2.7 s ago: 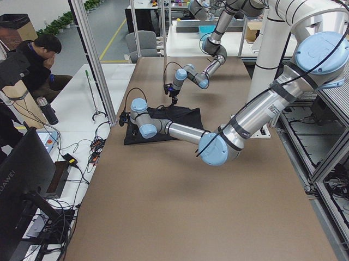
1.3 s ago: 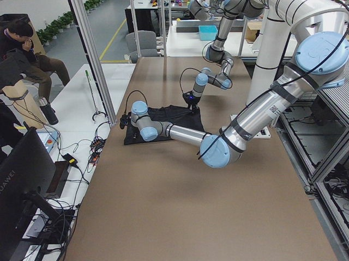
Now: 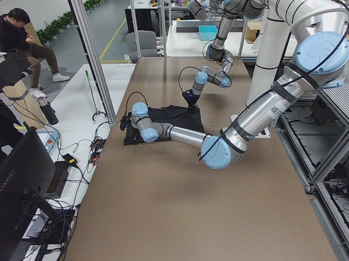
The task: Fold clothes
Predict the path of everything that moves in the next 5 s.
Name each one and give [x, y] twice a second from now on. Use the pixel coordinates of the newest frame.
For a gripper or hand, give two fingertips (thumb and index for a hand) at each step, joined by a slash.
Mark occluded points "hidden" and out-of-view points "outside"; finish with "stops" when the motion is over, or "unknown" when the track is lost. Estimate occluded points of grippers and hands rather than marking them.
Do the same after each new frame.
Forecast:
right gripper: [191, 110]/[193, 109] [189, 109]/[191, 108] [188, 108]/[189, 107] [186, 107]/[188, 107] [180, 111]/[182, 111] [176, 109]/[178, 108] [172, 107]/[174, 106] [166, 107]/[168, 107] [161, 108]/[162, 107] [159, 108]/[160, 107] [156, 108]/[158, 107]
hand on the left: [32, 39]/[35, 39] [28, 33]/[30, 33] [23, 28]/[25, 26] [19, 23]/[21, 21] [19, 23]/[21, 21] [19, 23]/[22, 21] [20, 24]/[22, 22] [22, 27]/[25, 26] [25, 30]/[27, 30] stops
hand on the right: [29, 36]/[33, 37] [28, 37]/[31, 39] [27, 39]/[29, 40] [26, 40]/[28, 42] [26, 40]/[28, 42] [25, 39]/[28, 42] [25, 38]/[27, 39] [23, 31]/[25, 30] [21, 24]/[23, 21] stops

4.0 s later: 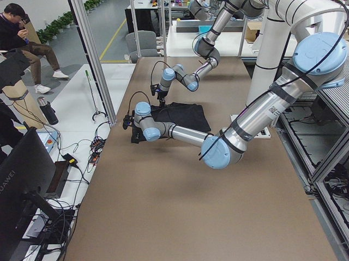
left gripper: [136, 140]/[136, 139] [136, 140]/[136, 139] [136, 140]/[136, 139] [148, 141]/[149, 139] [163, 142]/[164, 139] [173, 141]/[174, 139] [176, 140]/[177, 138] [180, 138]/[180, 136] [181, 138]/[181, 137] [180, 140]/[181, 139] [180, 143]/[180, 141]
right gripper: [161, 108]/[162, 107] [159, 108]/[160, 107] [156, 108]/[158, 107] [156, 105]/[158, 104] [156, 102]/[158, 101] [157, 101]/[158, 99] stops
hand on the left: [25, 30]/[27, 30] [25, 31]/[28, 31] [26, 31]/[29, 31] [27, 32]/[30, 32] [28, 32]/[31, 33] [27, 32]/[30, 34] [23, 32]/[26, 34] [19, 33]/[22, 34] [17, 34]/[20, 34] [18, 35]/[20, 35] [18, 37]/[21, 35]
hand on the right: [21, 24]/[23, 21] [22, 24]/[23, 21] [22, 24]/[24, 21] [22, 21]/[23, 19] [22, 18]/[21, 16] [24, 21]/[23, 20] [28, 33]/[28, 33] [32, 44]/[34, 46] [36, 53]/[38, 56] [40, 58]/[42, 61] [43, 63]/[45, 66]

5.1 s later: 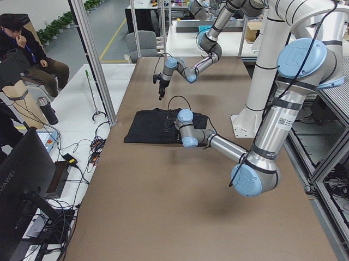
left gripper: [179, 143]/[180, 141] [190, 146]/[190, 143] [201, 147]/[202, 144] [210, 147]/[210, 144] [209, 148]/[209, 144] [209, 148]/[208, 144] [208, 147]/[208, 144] stops
right gripper: [159, 100]/[161, 99] [173, 102]/[176, 103] [186, 104]/[190, 105] [192, 105]/[197, 106] [192, 105]/[197, 106] [192, 105]/[198, 107] [193, 105]/[198, 107] [193, 106]/[198, 107] [193, 109]/[197, 110] [193, 112]/[197, 113] [194, 112]/[197, 113]
hand on the left: [18, 38]/[21, 35] [26, 39]/[29, 37] [34, 42]/[37, 40] [41, 46]/[43, 44] [47, 50]/[49, 48] [53, 54]/[55, 52] [57, 58]/[60, 56] [60, 63]/[63, 61] [58, 62]/[61, 60] [56, 61]/[59, 59] [60, 62]/[63, 61]
hand on the right: [44, 64]/[45, 67] [50, 67]/[51, 70] [56, 70]/[57, 73] [60, 71]/[62, 74] [63, 68]/[65, 72] [66, 66]/[68, 69] [75, 67]/[77, 71] [87, 70]/[89, 75] [87, 70]/[89, 75] [87, 70]/[89, 75] [82, 67]/[83, 71]

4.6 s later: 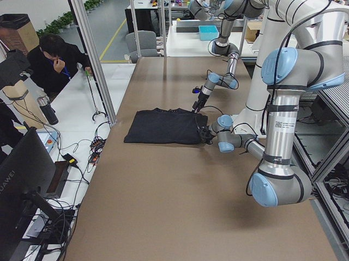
black T-shirt: [166, 127] [166, 127] [166, 127] [166, 127] [166, 126] [168, 126] [180, 123] [179, 123] [178, 123] stops
green-handled reacher tool: [93, 97] [93, 97] [93, 97] [93, 97] [93, 97] [93, 97] [93, 97] [93, 97] [93, 97] [90, 97] [83, 96]
left gripper: [207, 144]/[207, 142] [207, 144]/[207, 142] [207, 144]/[207, 142] [207, 144]/[207, 142] [208, 142]/[208, 140] [211, 138]/[211, 136] [222, 126]/[222, 124] [207, 122]/[207, 120] [192, 118]/[192, 116] [180, 117]/[180, 116] [170, 120]/[171, 118]
right gripper: [193, 112]/[197, 113] [194, 112]/[197, 113] [194, 113]/[196, 113] [195, 113]/[196, 114] [195, 112]/[197, 113] [197, 110]/[199, 110] [208, 99]/[210, 100] [200, 97]/[202, 97] [191, 95]/[193, 95] [184, 94]/[186, 94] [179, 95]/[180, 95]
hand on the left: [56, 61]/[58, 59] [61, 62]/[64, 61] [66, 63]/[69, 63] [71, 64]/[74, 65] [69, 63]/[73, 64] [68, 62]/[72, 64] [70, 67]/[72, 69] [73, 69]/[76, 72] [75, 70]/[80, 75] [70, 74]/[75, 80] [59, 80]/[63, 85]
hand on the right: [87, 70]/[89, 74] [81, 67]/[81, 70] [75, 63]/[73, 65] [69, 60]/[66, 61] [71, 60]/[68, 62] [71, 60]/[69, 62] [71, 53]/[68, 55] [68, 49]/[64, 49] [63, 45]/[60, 44] [62, 43]/[58, 41] [61, 43]/[58, 41]

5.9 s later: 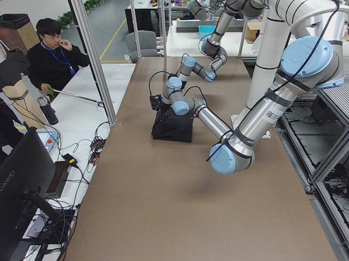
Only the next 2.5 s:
left gripper: [161, 122]/[162, 120] [158, 127]/[159, 125] [151, 141]/[152, 138] [135, 175]/[137, 172] [121, 212]/[123, 209] [110, 253]/[112, 250]
right gripper: [177, 94]/[178, 94] [174, 94]/[176, 94] [172, 88]/[175, 88] [171, 70]/[173, 70] [172, 51]/[174, 51] [176, 31]/[179, 31]
hand on the right: [62, 43]/[58, 41] [62, 43]/[58, 41] [62, 43]/[58, 41] [62, 43]/[58, 41] [62, 46]/[59, 44] [64, 51]/[60, 51]

